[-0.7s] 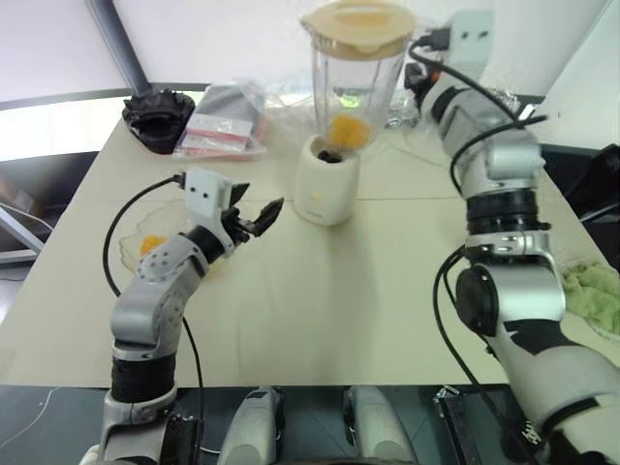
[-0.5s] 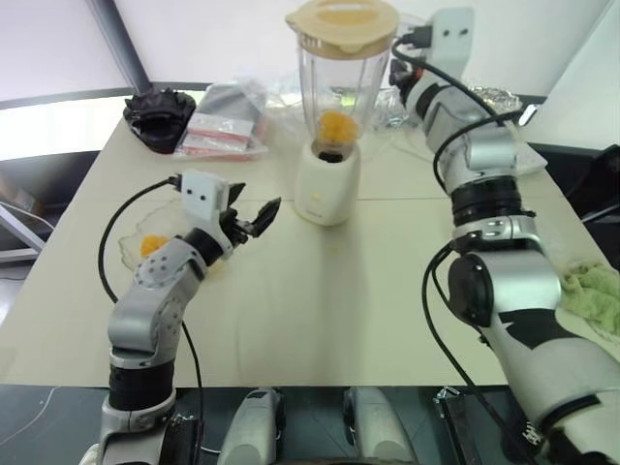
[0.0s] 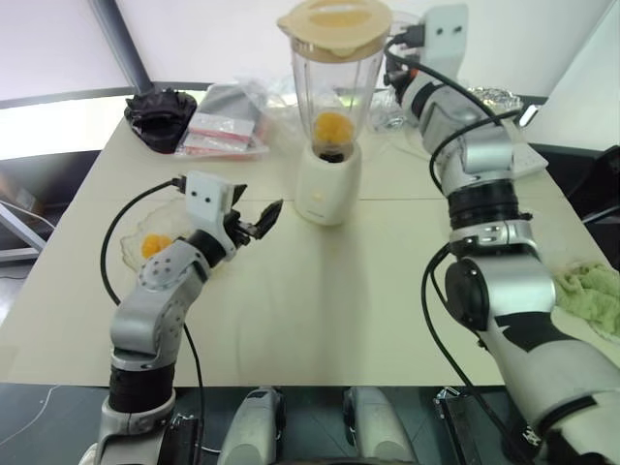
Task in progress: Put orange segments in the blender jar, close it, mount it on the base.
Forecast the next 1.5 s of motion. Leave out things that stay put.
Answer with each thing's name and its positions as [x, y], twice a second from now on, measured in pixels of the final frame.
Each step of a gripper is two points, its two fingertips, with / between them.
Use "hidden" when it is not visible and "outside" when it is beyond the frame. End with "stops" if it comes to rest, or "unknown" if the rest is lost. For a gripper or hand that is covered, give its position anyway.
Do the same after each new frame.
clear blender jar with beige lid: [338, 73] [340, 92] [344, 97] [343, 97]
right gripper: [389, 58]/[406, 52] [390, 81]/[406, 75] [391, 90]/[409, 83] [381, 130]/[420, 115]

